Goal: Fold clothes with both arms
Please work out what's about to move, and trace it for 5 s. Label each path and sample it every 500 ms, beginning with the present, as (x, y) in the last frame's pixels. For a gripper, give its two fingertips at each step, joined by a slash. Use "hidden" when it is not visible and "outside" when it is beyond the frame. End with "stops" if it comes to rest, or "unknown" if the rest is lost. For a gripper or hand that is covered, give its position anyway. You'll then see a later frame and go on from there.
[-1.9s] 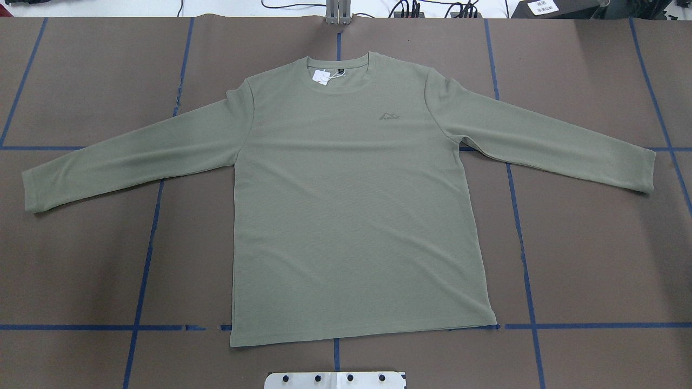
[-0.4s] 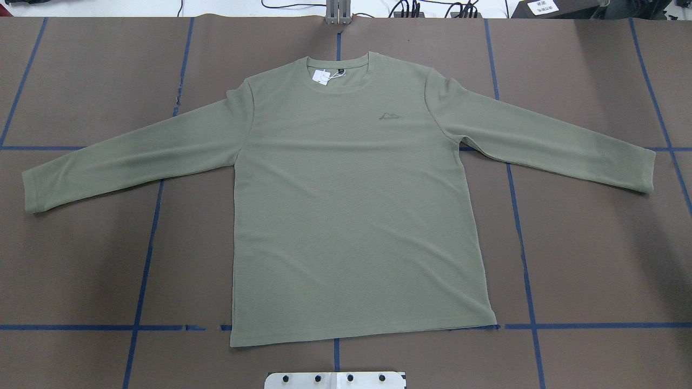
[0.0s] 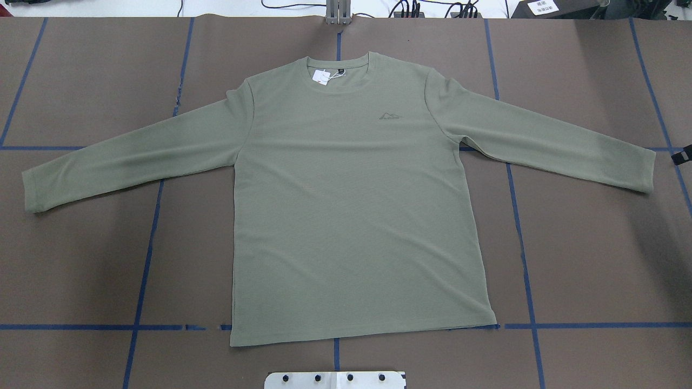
robot's right gripper: (666, 159)/outside (645, 162)/(674, 150) (638, 173)/(667, 162) (637, 176)/(666, 165) (636, 175)/(663, 165) (639, 171)/(648, 168) (638, 171)/(649, 167) (635, 175)/(663, 164) (639, 179)/(667, 169) (638, 176)/(658, 169) (639, 168)/(647, 166)

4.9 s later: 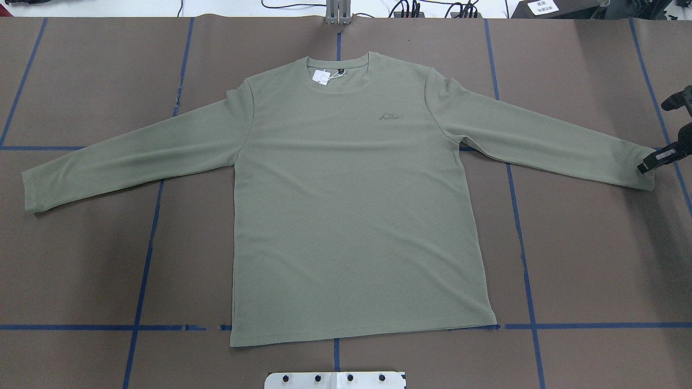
green long-sleeve shirt: (348, 194) (348, 194) (347, 194) (339, 195) (331, 196) stops
robot's left gripper: outside outside outside outside outside outside outside outside outside outside/(30, 137) (17, 174)/(55, 166)
robot's right gripper: (639, 170)/(648, 167) (631, 154)/(632, 154) (592, 124)/(593, 124) (473, 85)/(474, 85) (330, 76)/(332, 77) (247, 131)/(248, 131) (244, 146)/(246, 145) (211, 156)/(247, 154) (233, 147)/(277, 147) (326, 125)/(370, 128) (428, 117)/(473, 113)

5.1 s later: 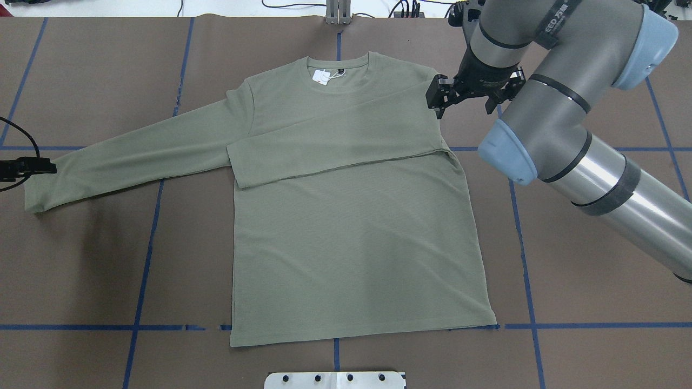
green long-sleeve shirt: (327, 198) (327, 198) (327, 198) (327, 198) (327, 198) (327, 198) (327, 198) (329, 198) (334, 198) (342, 200) (349, 202)
robot's left gripper: (16, 175)/(55, 168) (9, 181)/(49, 175) (11, 188)/(50, 182) (14, 188)/(49, 183) (19, 189)/(47, 184) (21, 189)/(46, 184) (33, 187)/(37, 186) (48, 183)/(49, 182) (107, 142)/(109, 142) (193, 101)/(195, 101) (310, 107)/(312, 106)
robot's right gripper: (437, 117)/(482, 112) (465, 121)/(510, 115) (467, 120)/(512, 115) (467, 119)/(512, 114) (467, 119)/(512, 114) (467, 119)/(512, 113) (467, 118)/(512, 112) (472, 116)/(518, 111) (495, 126)/(541, 122) (524, 137)/(571, 134) (539, 143)/(585, 141)

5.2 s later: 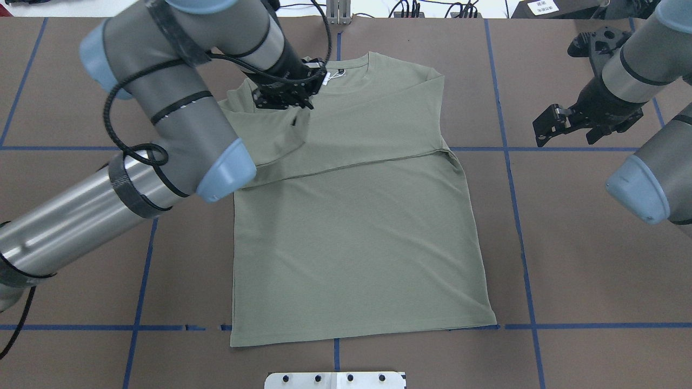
robot's left gripper: (349, 127)/(351, 126) (407, 149)/(409, 148) (418, 163)/(420, 162) (438, 185)/(458, 174) (418, 187)/(457, 168) (351, 187)/(392, 175) (255, 202)/(300, 199) (211, 215)/(256, 213) stops
robot's right gripper: (543, 144)/(589, 142) (546, 146)/(592, 144) (547, 146)/(593, 144) (547, 146)/(593, 145) (545, 146)/(590, 144) (519, 163)/(562, 163) (488, 221)/(530, 223) (470, 285)/(512, 287) (468, 308)/(509, 309) (469, 312)/(509, 313) (469, 314)/(503, 314)

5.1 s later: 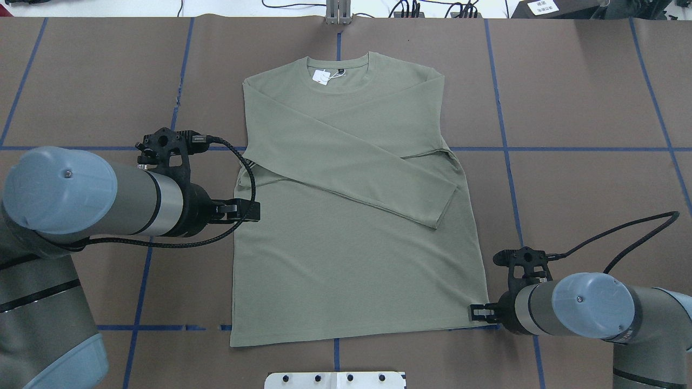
green long-sleeve shirt: (354, 204) (354, 204) (354, 204) (354, 204) (354, 204) (354, 204) (354, 204) (354, 204) (354, 204) (353, 205) (354, 223)
robot's left gripper: (210, 217)/(256, 215) (211, 217)/(256, 215) (218, 234)/(262, 229) (220, 305)/(264, 296) (213, 330)/(254, 320) (218, 339)/(255, 330) (229, 339)/(262, 331) (235, 337)/(259, 331) (236, 337)/(251, 333) (239, 335)/(241, 335) (230, 352)/(232, 352)
robot's right gripper: (470, 314)/(501, 315) (483, 315)/(484, 315) (478, 315)/(480, 315) (476, 310)/(477, 311) (475, 305)/(476, 305) (475, 303)/(476, 303) (476, 301)/(477, 301) (480, 297)/(481, 297) (480, 296)/(482, 297) (481, 297)/(482, 297) (487, 325)/(488, 325)

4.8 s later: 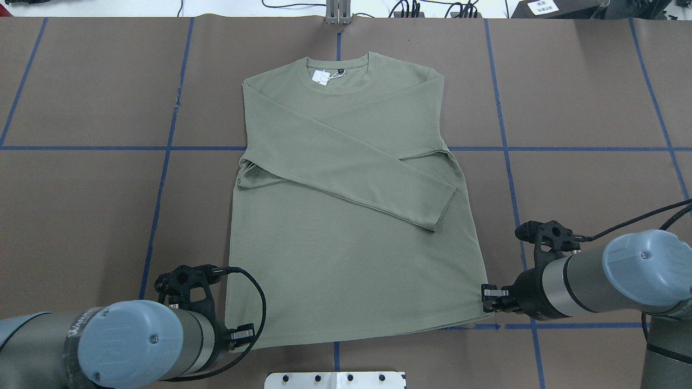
green long-sleeve shirt: (353, 207) (355, 245) (356, 260) (353, 241) (352, 199) (347, 187) (344, 177) (346, 172) stops
robot's left gripper: (231, 340)/(233, 340) (231, 381)/(233, 381) outside (212, 345)/(215, 344) (198, 257)/(200, 257) (208, 185)/(210, 185) (210, 125)/(212, 125) (225, 115)/(227, 115) (233, 114)/(234, 114) (235, 113)/(237, 113) (227, 113)/(249, 111)
robot's right gripper: (485, 306)/(486, 306) (500, 360)/(502, 360) (514, 379)/(516, 379) (497, 319)/(498, 319) (495, 241)/(496, 241) (472, 166)/(473, 167) (461, 113)/(462, 114) (459, 106)/(460, 106) (450, 97)/(451, 98) (449, 95)/(451, 96) (441, 90)/(461, 100)

